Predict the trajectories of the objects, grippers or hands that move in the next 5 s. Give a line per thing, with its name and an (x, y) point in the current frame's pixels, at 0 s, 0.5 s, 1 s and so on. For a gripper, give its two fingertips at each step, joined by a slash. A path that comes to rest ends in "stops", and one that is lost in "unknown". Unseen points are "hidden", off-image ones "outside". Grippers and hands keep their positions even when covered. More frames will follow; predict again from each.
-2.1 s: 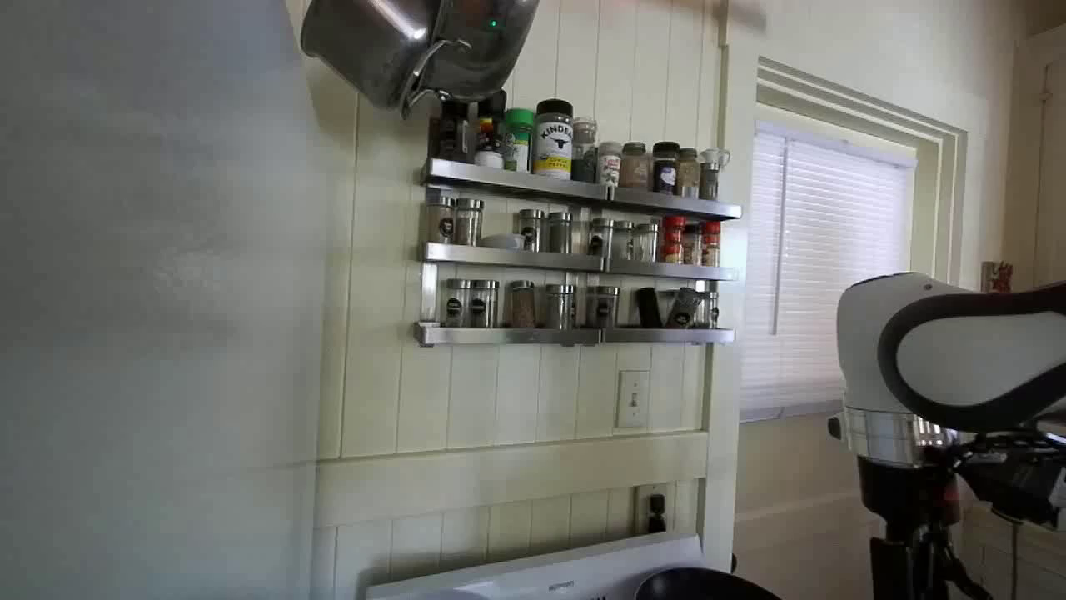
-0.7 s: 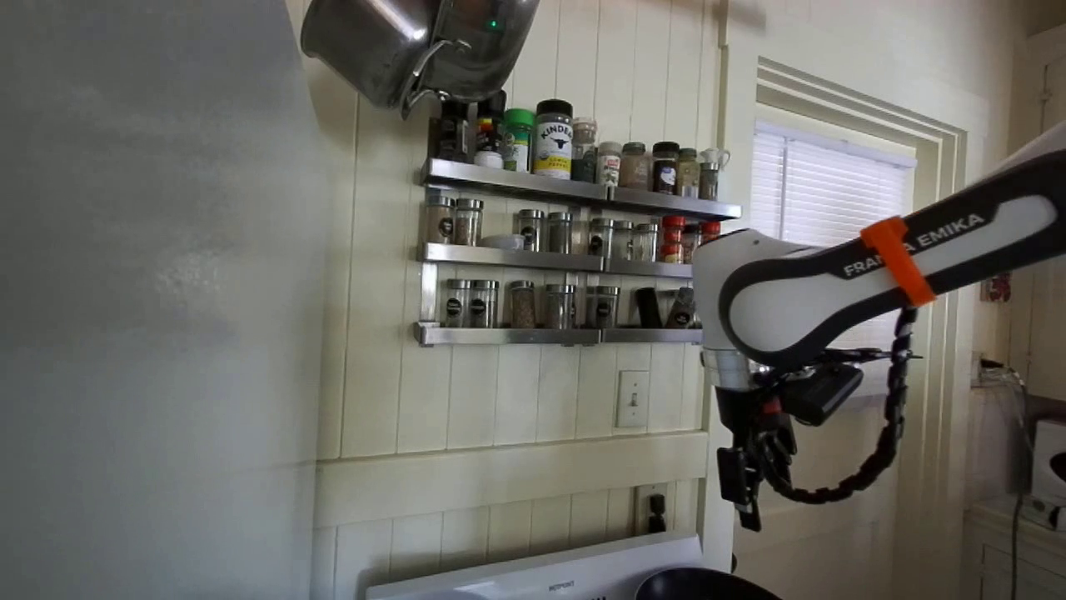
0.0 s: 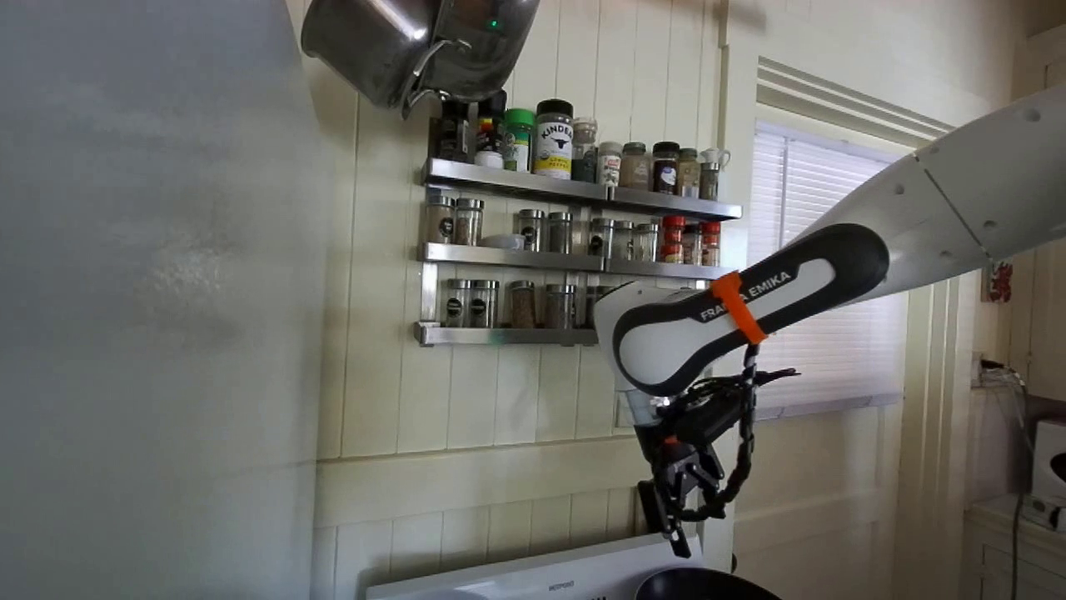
gripper: (718, 516)/(686, 552) (696, 531)/(661, 566) (691, 565)/outside (659, 592)/outside (642, 584)/outside (619, 596)/outside outside outside outside outside outside

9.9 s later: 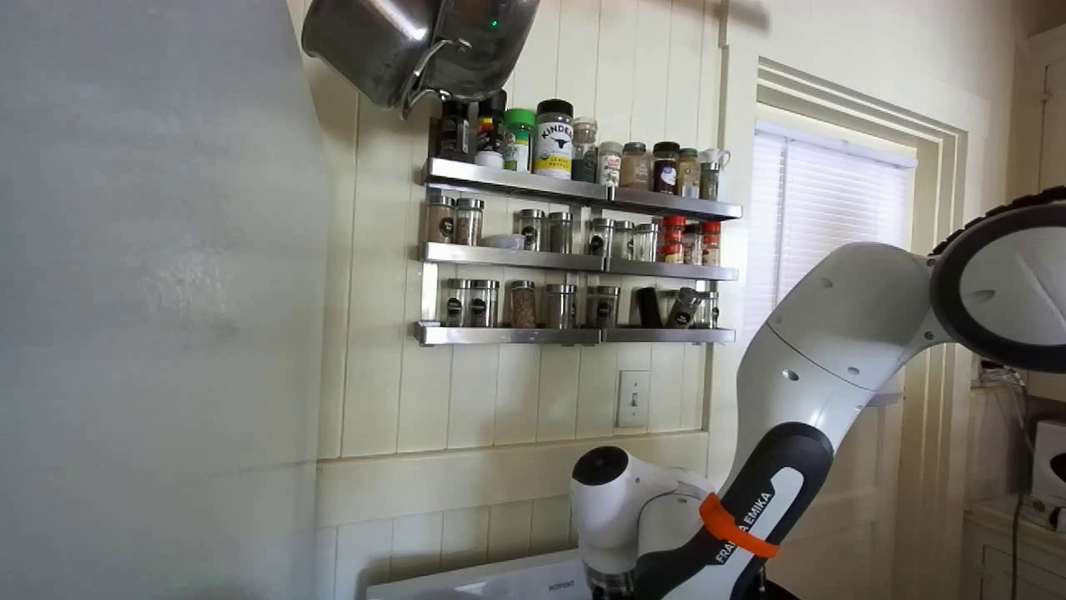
glass spice jar: hidden hidden hidden hidden hidden hidden hidden hidden hidden (720, 432) (703, 390)
gripper: outside outside outside outside outside outside (670, 593)/outside (732, 552)/(705, 570) (738, 530)/(710, 547) (735, 428)/(707, 443) (715, 359)/(687, 374)

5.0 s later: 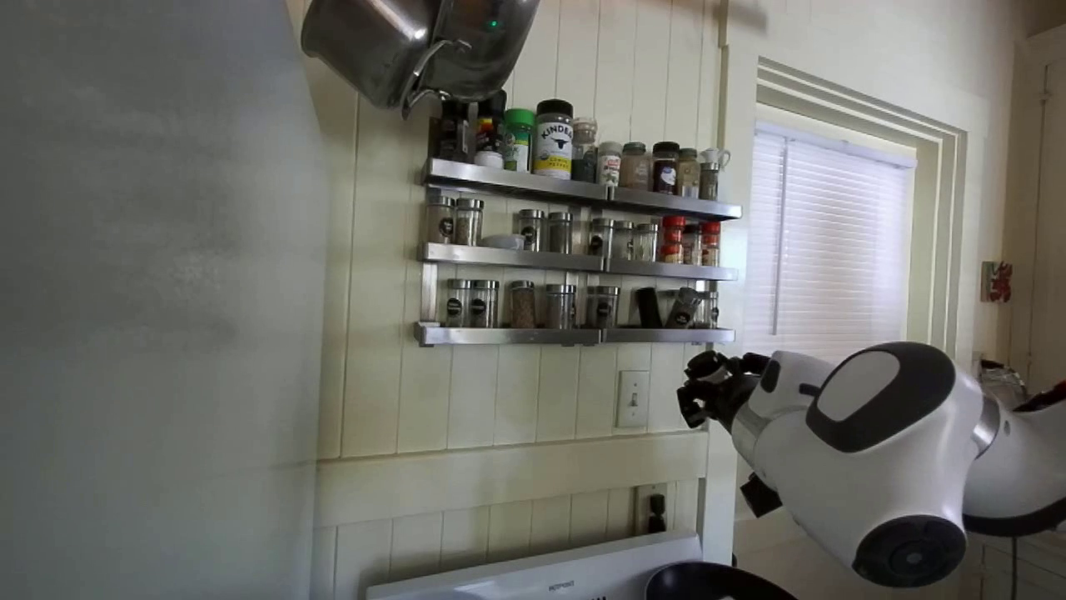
glass spice jar: (703, 390) (678, 368) (675, 363) (670, 330) (673, 282) (681, 275) (707, 268) (703, 275) (697, 292) (693, 300) (687, 303)
gripper: (715, 359)/(687, 374) (684, 336)/(654, 347) (683, 332)/(653, 339) (677, 298)/(646, 299) (689, 249)/(660, 243) (698, 247)/(668, 241) (728, 239)/(701, 230) (722, 249)/(697, 239) (716, 280)/(691, 270) (714, 280)/(689, 271) (705, 290)/(680, 285)

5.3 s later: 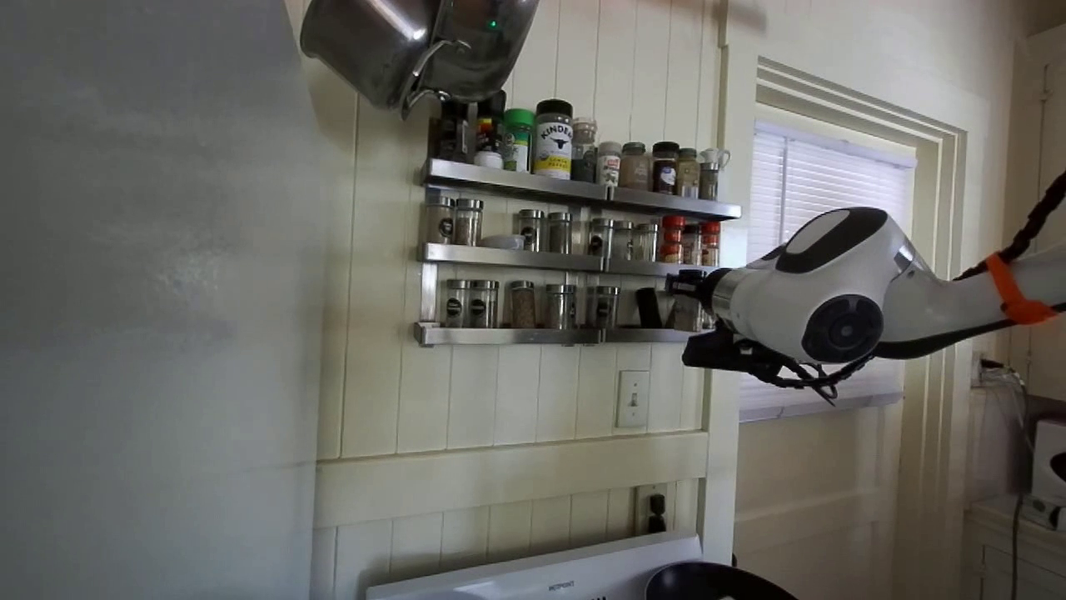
glass spice jar: (685, 305) (667, 300) (639, 291) (643, 292) (653, 295) (645, 292) (645, 300) stops
gripper: (699, 283)/(673, 280) (677, 276)/(652, 276) (647, 256)/(622, 254) (674, 285)/(648, 280) (674, 273)/(649, 269) (664, 265)/(639, 261) (664, 277)/(639, 273) stops

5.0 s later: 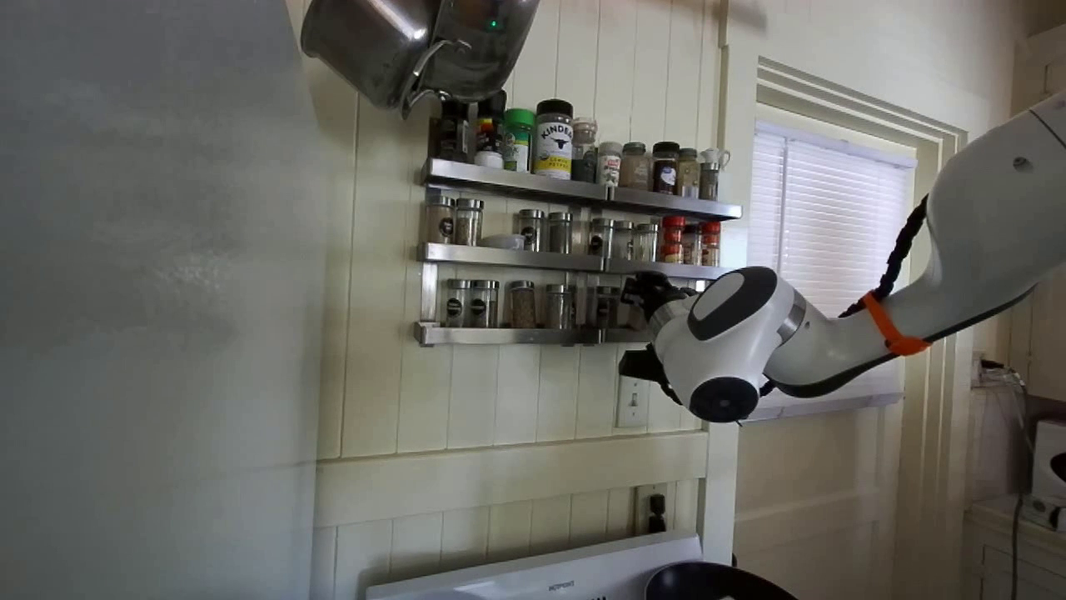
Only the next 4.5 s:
gripper: (660, 283)/(636, 278) (656, 283)/(632, 278) (647, 284)/(623, 279) (676, 279)/(649, 276) (671, 270)/(645, 265) (648, 265)/(621, 260) (649, 266)/(622, 261) (658, 264)/(631, 261) (666, 261)/(639, 257) (675, 275)/(650, 271)

